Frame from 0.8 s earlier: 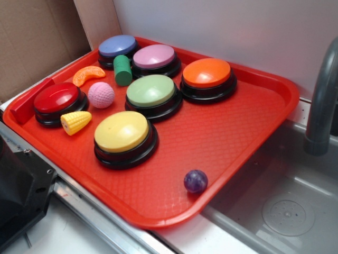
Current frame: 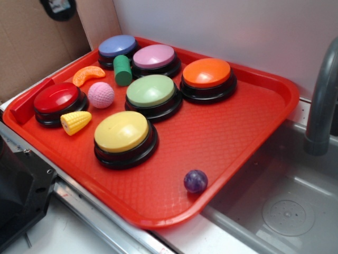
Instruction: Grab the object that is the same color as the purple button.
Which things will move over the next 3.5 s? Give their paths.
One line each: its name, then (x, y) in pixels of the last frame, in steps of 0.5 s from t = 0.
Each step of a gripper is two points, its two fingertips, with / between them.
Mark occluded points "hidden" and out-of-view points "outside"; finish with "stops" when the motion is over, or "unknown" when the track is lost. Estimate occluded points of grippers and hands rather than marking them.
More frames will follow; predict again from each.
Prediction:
purple marble: (195, 182) (195, 182) (195, 182) (195, 182) (195, 182) (197, 181) (170, 119) hidden
robot's right gripper: outside/(71, 16) (145, 31)/(130, 63) (189, 108)/(155, 140) (214, 158)/(179, 192) (220, 180)/(189, 210) (219, 184)/(197, 206) (187, 124)/(177, 146) (126, 53)/(134, 67)

